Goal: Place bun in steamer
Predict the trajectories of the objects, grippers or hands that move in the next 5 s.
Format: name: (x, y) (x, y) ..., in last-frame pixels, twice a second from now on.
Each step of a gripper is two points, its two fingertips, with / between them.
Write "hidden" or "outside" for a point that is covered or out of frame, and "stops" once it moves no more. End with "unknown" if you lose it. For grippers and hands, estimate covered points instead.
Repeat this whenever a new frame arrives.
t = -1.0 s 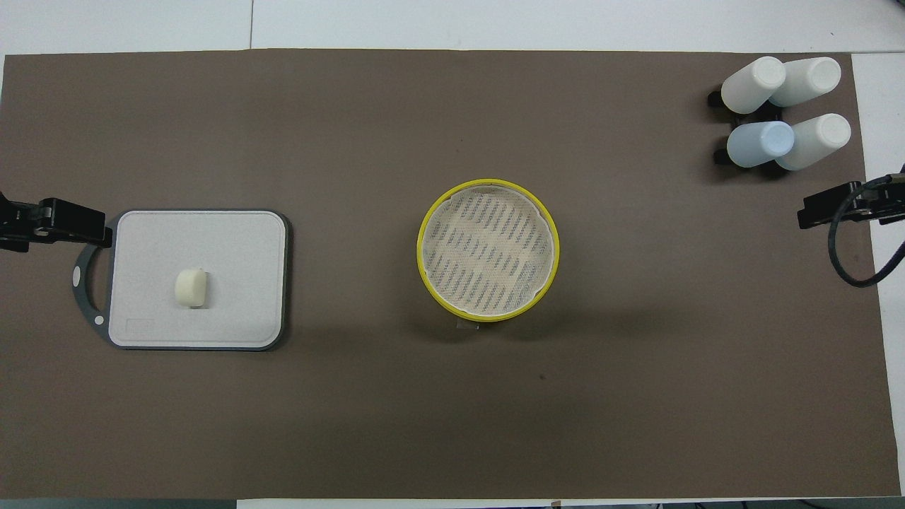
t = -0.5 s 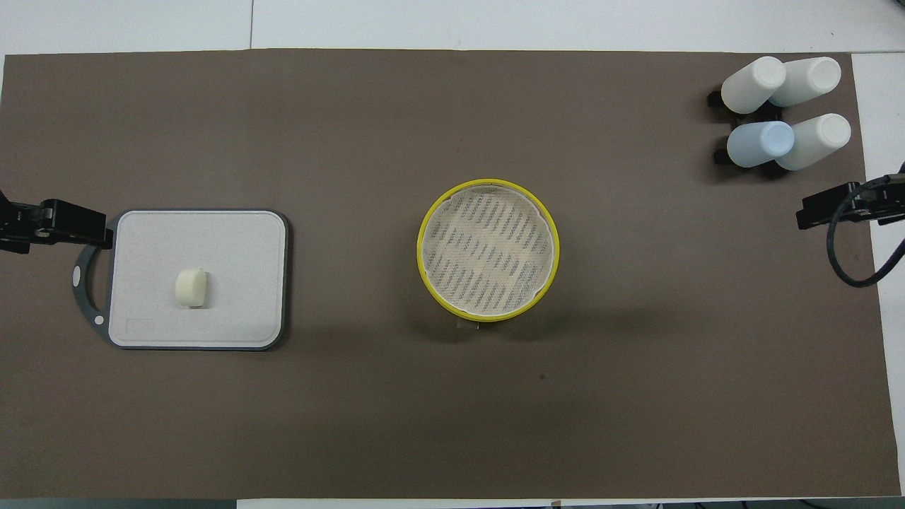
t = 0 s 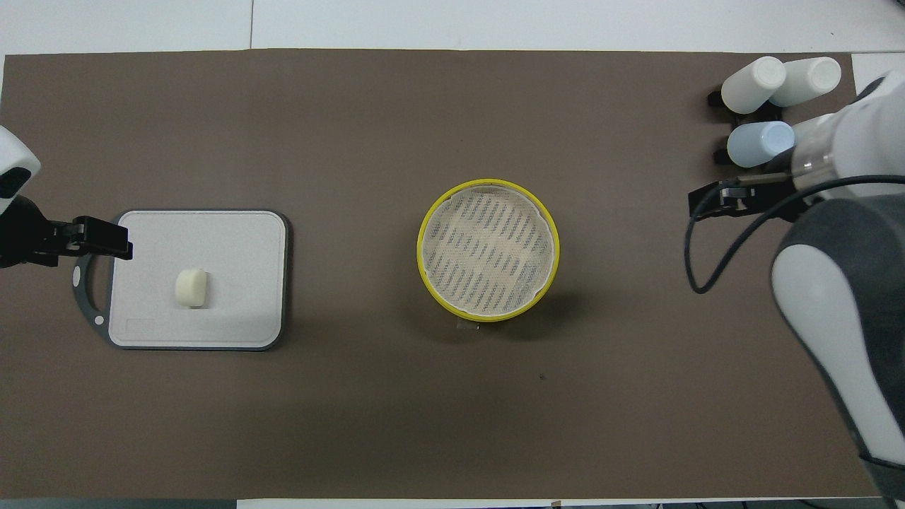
small white bun: (191, 288) (191, 288) (191, 288) (191, 288) (187, 284) (246, 248) (334, 232) hidden hidden (477, 262) (477, 262)
yellow-rimmed steamer lid: (488, 250) (488, 250) (488, 250) (488, 250) (491, 249) (589, 210) (700, 192) (734, 195) (731, 198) (732, 199) (721, 198)
robot's left gripper: (122, 249)/(50, 256) (170, 271)/(112, 277) (201, 273)/(150, 277) (204, 282)/(167, 285) (190, 278)/(177, 280) (229, 226)/(212, 230) (408, 223)/(391, 230) (485, 242)/(469, 248) (485, 251)/(467, 259) (493, 240)/(445, 260) (382, 186)/(330, 219)
robot's right gripper: (764, 213)/(694, 215) (632, 225)/(575, 225) (587, 244)/(536, 244) (565, 253)/(537, 253) (559, 252)/(554, 252) (679, 193)/(673, 194) (779, 187)/(773, 188) (810, 192)/(804, 193) (807, 195)/(801, 195) (808, 196)/(803, 196) (794, 196)/(788, 196)

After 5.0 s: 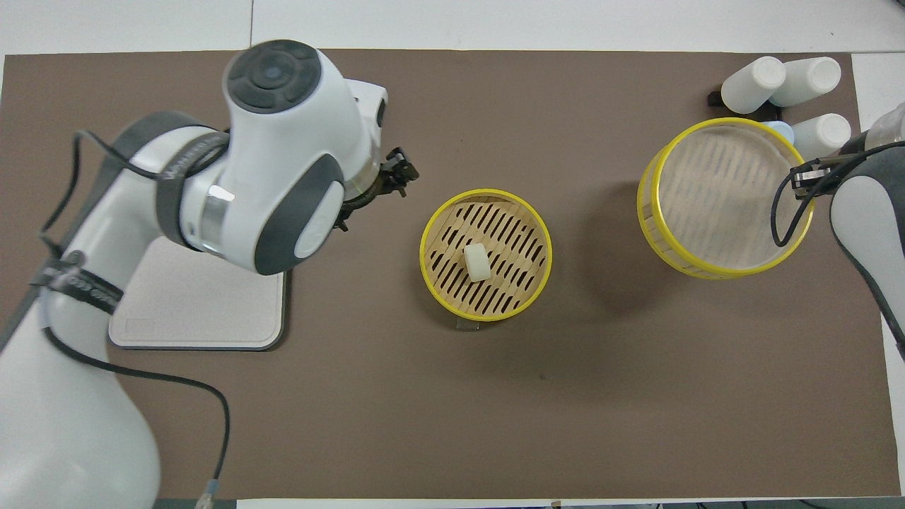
yellow-rimmed steamer lid: (724, 198) (608, 204) (534, 232) (506, 243) (491, 249) stops
robot's left gripper: (388, 188)/(335, 220) (213, 198)/(148, 223) (171, 243)/(102, 262) (152, 245)/(82, 257) (140, 245)/(70, 256) (139, 245)/(69, 256) (140, 245)/(70, 256) (140, 245)/(70, 256) (145, 245)/(74, 255) stops
robot's right gripper: (796, 196)/(790, 196) (683, 207)/(677, 207) (603, 239)/(597, 239) (571, 254)/(566, 254) (556, 263)/(550, 262) (555, 263)/(550, 263) (572, 266)/(539, 262) (720, 211)/(654, 211) (864, 229)/(792, 234) (858, 226)/(787, 231) (857, 218)/(786, 223)

